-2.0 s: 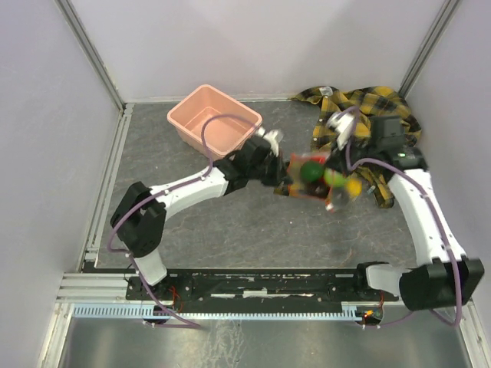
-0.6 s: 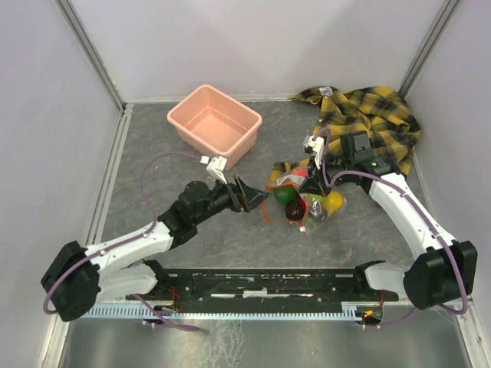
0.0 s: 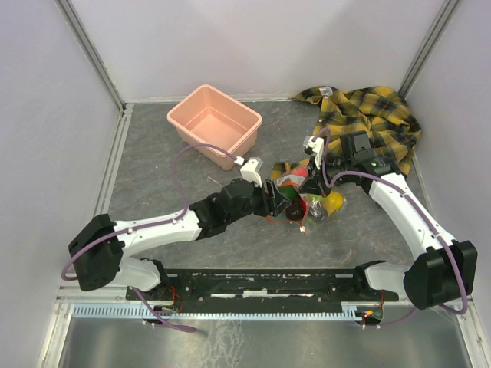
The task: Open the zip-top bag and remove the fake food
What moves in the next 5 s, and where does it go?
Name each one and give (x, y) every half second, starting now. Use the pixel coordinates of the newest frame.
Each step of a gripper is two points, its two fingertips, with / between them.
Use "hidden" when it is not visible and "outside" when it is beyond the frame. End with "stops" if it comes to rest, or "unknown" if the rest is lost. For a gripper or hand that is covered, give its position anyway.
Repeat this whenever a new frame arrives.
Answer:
dark purple fake fruit: (295, 211) (296, 211) hidden hidden hidden hidden hidden hidden (289, 214) (285, 213) (279, 210)
dark purple fake fruit: (317, 212) (317, 212) (317, 212) (318, 212) (318, 212) (319, 211) (319, 210) (310, 213) (304, 215) stops
robot's left gripper: (276, 199)/(290, 201) (280, 206)/(297, 207) (283, 209)/(300, 210) (285, 210)/(301, 211) (286, 216)/(304, 216) (290, 215)/(306, 215) (291, 213)/(305, 214) (283, 210)/(297, 211) (278, 213)/(292, 214) (275, 213)/(289, 213) (268, 213)/(282, 213)

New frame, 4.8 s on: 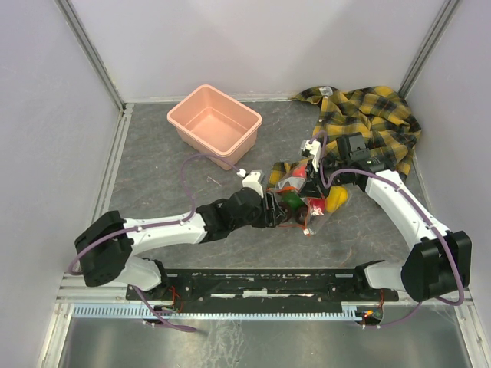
dark purple fake fruit: (282, 212) (271, 205) (260, 195) (250, 174) (240, 145) (228, 130) (223, 129) (233, 139) (234, 137) (235, 135) (240, 137)
robot's left gripper: (271, 215)/(285, 215) (261, 209)/(274, 209) (247, 202)/(260, 201) (241, 181)/(254, 180) (231, 151)/(242, 148) (221, 137)/(232, 133) (215, 135)/(227, 131) (204, 135)/(225, 129) (200, 134)/(221, 129) (237, 173)/(251, 178) (263, 209)/(274, 218)

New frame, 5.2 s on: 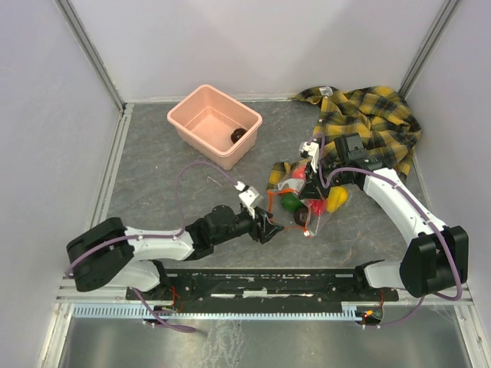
dark purple fake fruit: (302, 215) (302, 215) (302, 215) (303, 215) hidden hidden hidden hidden hidden (298, 219) (292, 221)
robot's left gripper: (273, 215)/(283, 226) (293, 210)/(303, 218) (291, 215)/(305, 223) (293, 213)/(309, 221) (295, 211)/(311, 219) (298, 214)/(313, 221) (297, 214)/(314, 220) (297, 213)/(312, 219) (297, 215)/(313, 220) (298, 217)/(310, 221) (286, 219)/(298, 224)

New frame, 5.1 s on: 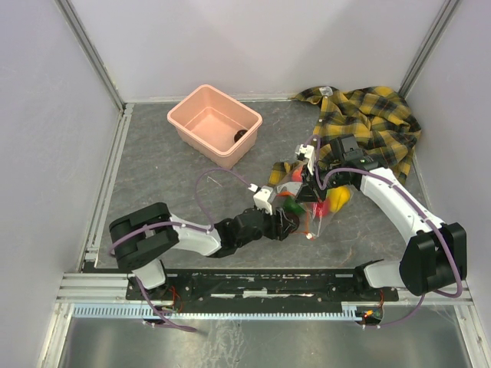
dark purple fake fruit: (290, 222) (284, 219) (273, 212) (263, 203) (255, 194) (246, 176) (240, 161) (235, 150) (234, 140) (232, 134) (228, 130)
robot's left gripper: (283, 219)/(295, 224) (276, 219)/(288, 224) (265, 211)/(277, 214) (254, 204)/(265, 206) (248, 193)/(257, 196) (239, 175)/(249, 176) (234, 160)/(243, 161) (229, 150)/(238, 149) (227, 140)/(237, 139) (226, 136)/(236, 134) (222, 132)/(233, 130)

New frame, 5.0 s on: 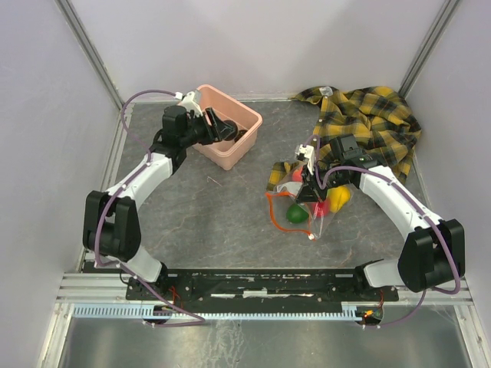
dark purple fake fruit: (228, 130) (225, 128) (223, 135) (224, 150) stops
robot's left gripper: (222, 131)/(233, 130) (218, 129)/(230, 127) (212, 127)/(229, 124) (202, 121)/(223, 117) (222, 150)/(238, 153) (266, 212)/(277, 227) (275, 205)/(291, 216) (283, 205)/(302, 215) (287, 206)/(306, 216) (291, 208)/(310, 217) (292, 209)/(308, 216)

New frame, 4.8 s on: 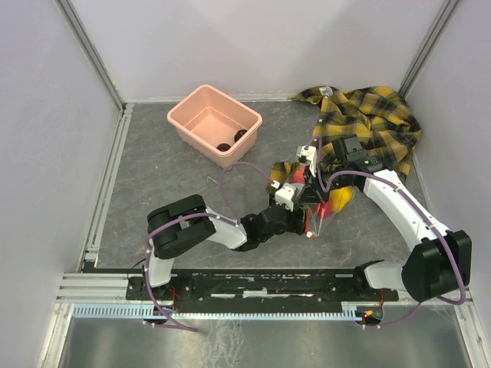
dark green fake avocado: (301, 213) (296, 215) (285, 218) (276, 219) (266, 211) (250, 191) (239, 173) (231, 157) (226, 144) (221, 134) (218, 124)
robot's left gripper: (291, 208)/(309, 217) (287, 211)/(302, 218) (276, 216)/(288, 226) (268, 218)/(280, 229) (256, 210)/(270, 219) (240, 192)/(253, 197) (231, 173)/(244, 176) (224, 162)/(236, 163) (219, 149)/(231, 148) (214, 140)/(227, 138) (209, 129)/(223, 125)

